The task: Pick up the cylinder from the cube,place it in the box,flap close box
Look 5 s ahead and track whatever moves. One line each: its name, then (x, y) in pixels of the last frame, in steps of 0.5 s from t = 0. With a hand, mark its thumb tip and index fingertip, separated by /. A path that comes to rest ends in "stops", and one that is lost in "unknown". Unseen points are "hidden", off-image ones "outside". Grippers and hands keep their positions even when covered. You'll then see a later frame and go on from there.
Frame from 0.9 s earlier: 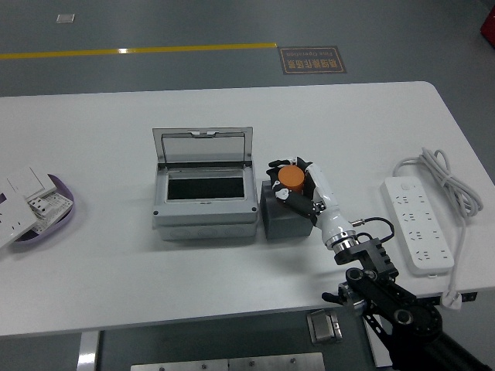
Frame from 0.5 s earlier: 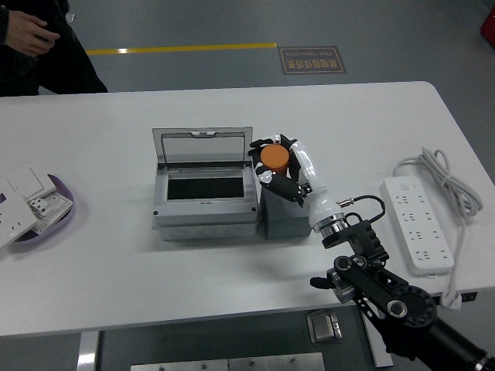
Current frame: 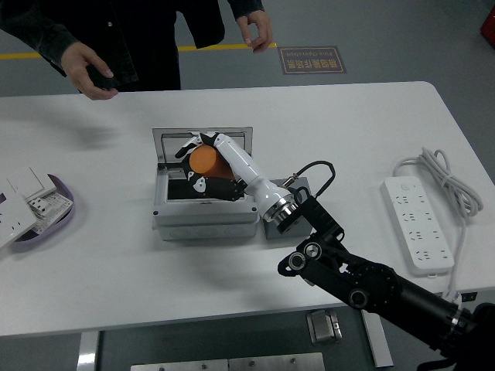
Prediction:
orange cylinder: (210, 162) (207, 178) (212, 181) (211, 183) (209, 193) stops
transparent box lid: (203, 146) (203, 146) (203, 146) (203, 146) (203, 146) (203, 147) (203, 148) (203, 155) (204, 175) (205, 179) (205, 182)
black and white robot hand: (189, 172)/(176, 155) (188, 191)/(177, 177) (193, 194)/(180, 177) (189, 197)/(179, 175) (169, 199)/(168, 169) (163, 140)/(181, 95) (199, 131)/(207, 100) (191, 165)/(193, 134) (194, 194)/(195, 165) (237, 152)/(240, 125) (307, 124)/(310, 102)
human hand on the left: (111, 76)/(117, 92) (164, 120)/(148, 154) (176, 128)/(155, 168) (176, 128)/(155, 168) (176, 128)/(155, 169) (176, 130)/(155, 169) (176, 131)/(155, 169) (176, 134)/(155, 169) (172, 152)/(155, 180) outside outside
human hand on the right: (249, 45)/(255, 50) (233, 121)/(256, 146) (232, 132)/(256, 166) (233, 130)/(256, 167) (234, 130)/(256, 167) (234, 131)/(256, 167) (235, 132)/(256, 166) (238, 133)/(258, 162) (237, 145)/(261, 167) (153, 107)/(170, 123) (103, 84)/(115, 97)

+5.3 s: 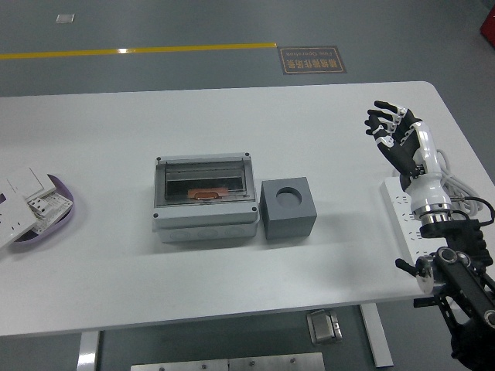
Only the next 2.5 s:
black and white robot hand: (372, 118)/(375, 103) (388, 117)/(390, 101) (389, 124)/(390, 110) (397, 121)/(398, 107) (401, 118)/(402, 104) (402, 118)/(404, 104)

